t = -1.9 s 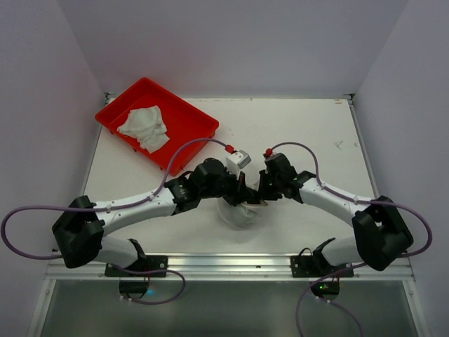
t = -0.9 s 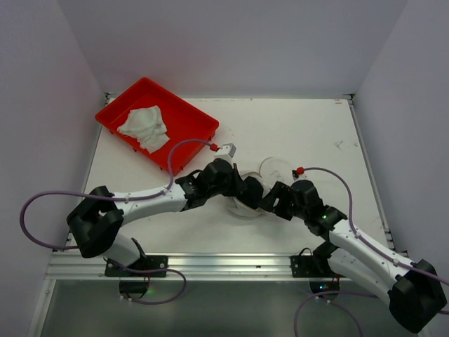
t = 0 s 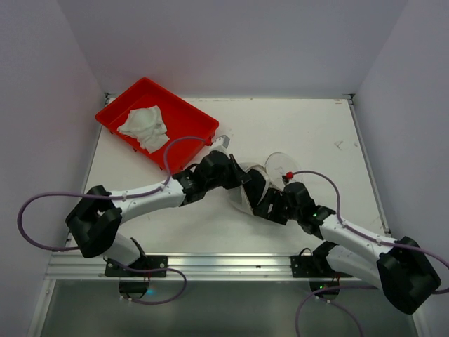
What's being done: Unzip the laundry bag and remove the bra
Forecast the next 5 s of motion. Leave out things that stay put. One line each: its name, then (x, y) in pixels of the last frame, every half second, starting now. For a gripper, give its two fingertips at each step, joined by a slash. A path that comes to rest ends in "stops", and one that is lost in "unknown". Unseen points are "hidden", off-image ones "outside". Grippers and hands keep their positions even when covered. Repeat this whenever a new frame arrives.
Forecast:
white mesh laundry bag: (262, 183) (255, 187) (249, 189) (248, 186) (248, 185) (249, 184) (257, 195) (258, 199) (255, 200) (261, 216) (263, 226)
black bra: (254, 187) (253, 190) (250, 192) (248, 189) (247, 189) (246, 189) (247, 192) (247, 194) (247, 195) (245, 183) (246, 177)
robot's left gripper: (249, 177)/(249, 177) (252, 187)/(252, 187) (244, 194)/(244, 194) (242, 185)/(242, 185) (240, 186)/(240, 186) (243, 185)/(243, 185) (221, 177)/(238, 177) (220, 183)/(235, 183) (230, 189)/(230, 189) (232, 202)/(232, 202) (220, 200)/(235, 199)
robot's right gripper: (252, 212)/(264, 216) (255, 206)/(267, 209) (260, 191)/(274, 192) (261, 198)/(272, 198) (251, 193)/(263, 192) (243, 191)/(249, 190) (247, 194)/(247, 194) (248, 196)/(248, 196) (247, 197)/(247, 197) (245, 188)/(245, 188) (247, 180)/(247, 180)

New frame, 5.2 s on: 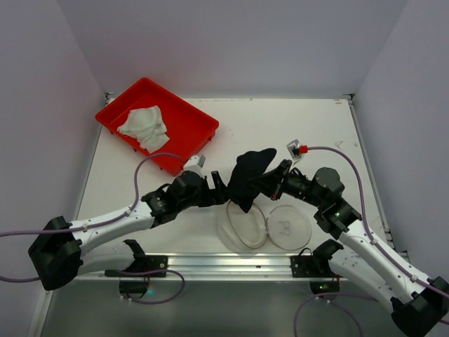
black bra: (248, 177) (246, 157) (243, 152) (237, 155) (231, 160) (207, 154) (185, 122) (181, 125) (182, 136) (180, 138) (180, 139)
robot's left gripper: (213, 195)/(232, 193) (199, 180)/(219, 177) (214, 172)/(231, 176) (229, 171)/(238, 175) (223, 169)/(223, 169) (207, 146)/(207, 146) (183, 96)/(183, 96) (178, 115)/(178, 115) (189, 134)/(190, 134) (184, 135)/(203, 132) (196, 150)/(215, 148)
robot's right gripper: (248, 180)/(248, 180) (248, 161)/(248, 161) (241, 153)/(241, 153) (239, 157)/(239, 157) (241, 173)/(242, 172) (240, 178)/(255, 174) (249, 180)/(265, 175) (249, 188)/(265, 184) (250, 193)/(266, 188) (251, 194)/(269, 193) (251, 202)/(268, 206)

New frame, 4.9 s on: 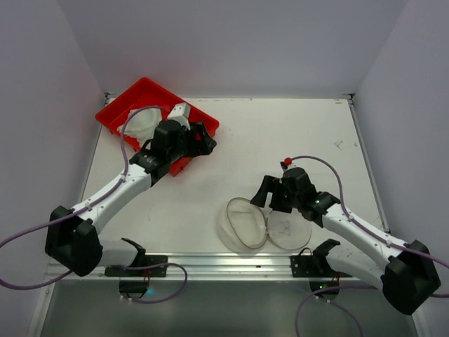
white mesh laundry bag: (263, 227) (253, 209) (245, 196) (241, 194) (235, 194) (236, 193) (243, 190) (240, 195) (239, 199) (238, 202) (238, 203)
robot's left gripper: (196, 145)/(215, 143) (197, 190)/(209, 189) (202, 196)/(211, 194) (200, 198)/(203, 197) (192, 199)/(195, 198) (193, 199)/(194, 199) (219, 195)/(219, 195) (230, 200)/(230, 200) (220, 203)/(220, 203) (221, 204)/(221, 204) (213, 205)/(216, 204)
robot's right gripper: (252, 202)/(269, 205) (236, 189)/(246, 191) (228, 168)/(243, 170) (266, 188)/(282, 195) (270, 200)/(280, 205) (276, 200)/(276, 200) (274, 180)/(274, 180) (230, 192)/(230, 192) (225, 205)/(225, 205) (218, 210)/(220, 209) (215, 214)/(220, 212)

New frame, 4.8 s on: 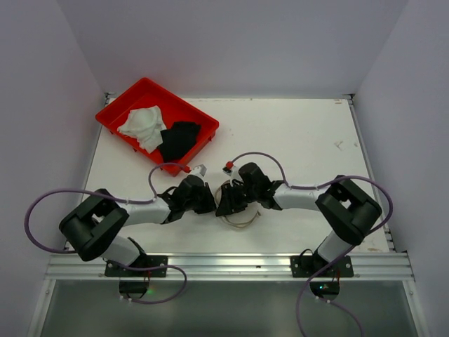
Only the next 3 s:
robot's left gripper: (218, 205)/(219, 205) (193, 202)/(208, 198) (173, 181)/(195, 174) (132, 158)/(155, 147) (84, 155)/(113, 143) (64, 173)/(95, 160) (69, 176)/(99, 164)
robot's right gripper: (216, 214)/(221, 213) (216, 216)/(220, 215) (210, 193)/(226, 186) (301, 133)/(325, 141) (351, 156)/(383, 164) (355, 179)/(387, 182) (356, 182)/(389, 184)

